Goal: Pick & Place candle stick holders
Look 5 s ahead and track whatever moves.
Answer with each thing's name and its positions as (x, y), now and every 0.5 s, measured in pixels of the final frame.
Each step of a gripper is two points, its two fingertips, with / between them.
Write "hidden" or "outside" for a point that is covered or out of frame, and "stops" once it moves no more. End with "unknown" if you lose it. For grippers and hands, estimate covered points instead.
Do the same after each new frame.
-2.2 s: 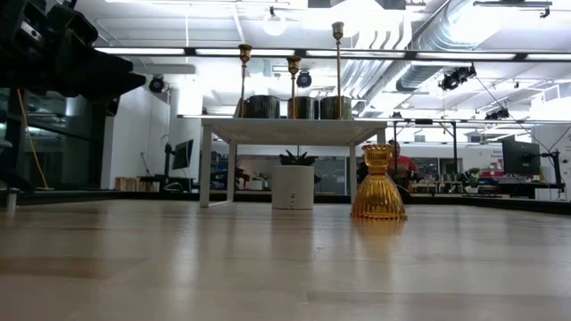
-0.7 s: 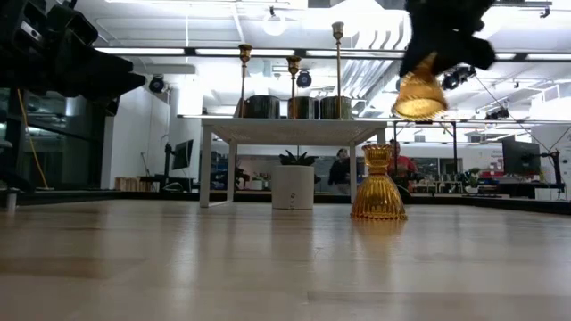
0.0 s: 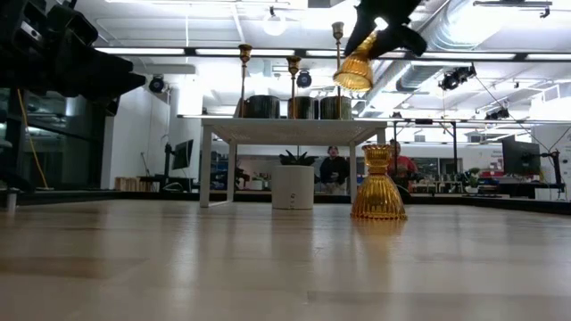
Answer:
amber glass candlestick holder: (357, 65) (348, 92) (347, 98) (349, 101) (345, 101) (340, 101) (333, 101) (328, 102) stops
robot's right gripper: (345, 57)/(355, 64) (336, 88)/(349, 91) (337, 95)/(350, 98) (339, 99)/(351, 101) (333, 102)/(345, 105) (329, 101)/(341, 104) (322, 101)/(334, 104) (315, 103)/(326, 106) (314, 103)/(325, 106) (314, 104)/(327, 107) (310, 102)/(331, 107)

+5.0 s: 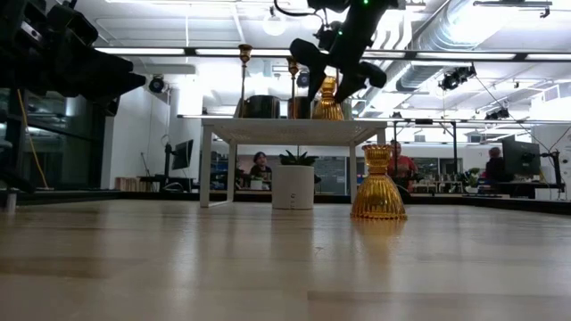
robot's right gripper: (310, 102)/(331, 107) (312, 93)/(332, 100) (308, 89)/(328, 95) (311, 77)/(330, 84) (307, 70)/(325, 81) (311, 62)/(329, 73) (332, 57)/(336, 60) (340, 82)/(340, 82) (339, 108)/(339, 108) (335, 119)/(335, 119) (337, 109)/(337, 109)

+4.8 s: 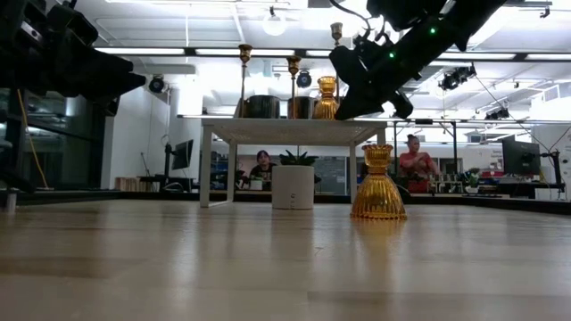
amber glass candlestick holder: (378, 185) (378, 185) (378, 185) (378, 185) (378, 185) (376, 185) (373, 185) (373, 185) (373, 185) (357, 171) (330, 147)
robot's right gripper: (336, 119)/(336, 119) (355, 98)/(355, 98) (409, 121)/(409, 121) (460, 160)/(460, 160) (443, 188)/(442, 190) (381, 186)/(388, 190) (361, 179)/(372, 183) (354, 170)/(364, 175) (355, 171)/(363, 175) (357, 172)/(362, 174) (340, 160)/(345, 162)

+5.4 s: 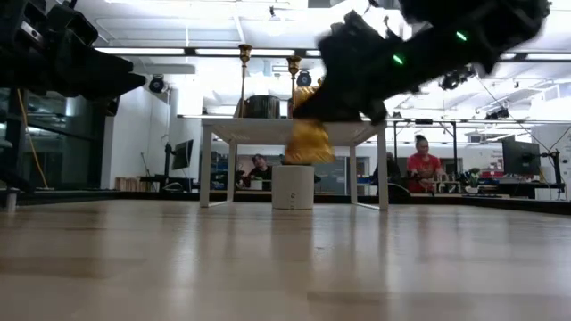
amber glass candlestick holder: (309, 128) (287, 96) (287, 88) (291, 95) (289, 98) (288, 98) (286, 99) stops
robot's right gripper: (296, 116)/(303, 120) (264, 71)/(273, 74) (276, 79)/(286, 82) (281, 88)/(291, 91) (278, 95)/(287, 97) (278, 96)/(287, 98) (273, 93)/(290, 97) (272, 94)/(291, 98) stops

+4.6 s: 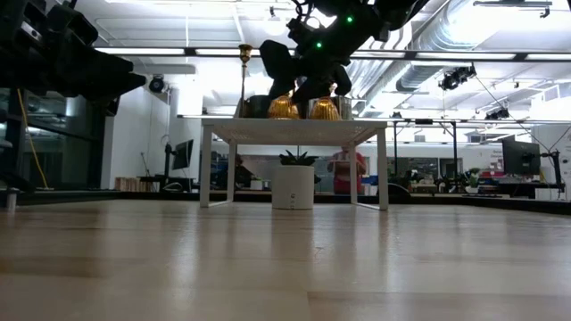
robot's right gripper: (272, 98)/(290, 101) (272, 98)/(290, 101) (275, 99)/(293, 102) (276, 97)/(294, 99) (276, 98)/(295, 101) (283, 86)/(300, 90) (290, 69)/(304, 81) (328, 59)/(335, 82) (354, 74)/(355, 87) (376, 97)/(376, 97) (419, 104)/(419, 104)

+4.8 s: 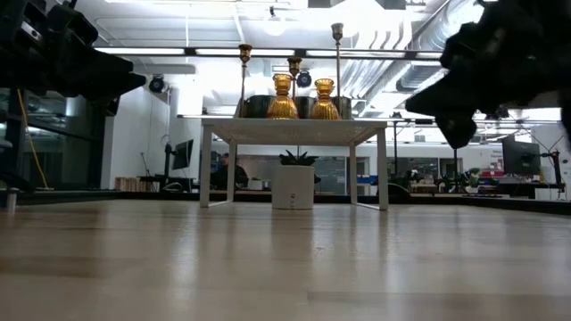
robot's left gripper: (142, 81)/(131, 69) (142, 81)/(131, 69) (142, 81)/(131, 69) (142, 81)/(131, 69) (142, 81)/(131, 69) (142, 81)/(131, 69) (142, 81)/(131, 69) (142, 81)/(131, 68) (135, 73)/(122, 58) (124, 61)/(88, 23) (29, 71)/outside
robot's right gripper: (404, 105)/(404, 105) (438, 105)/(438, 105) (466, 121)/(466, 121) (467, 95)/(466, 95) (462, 92)/(461, 92) stops

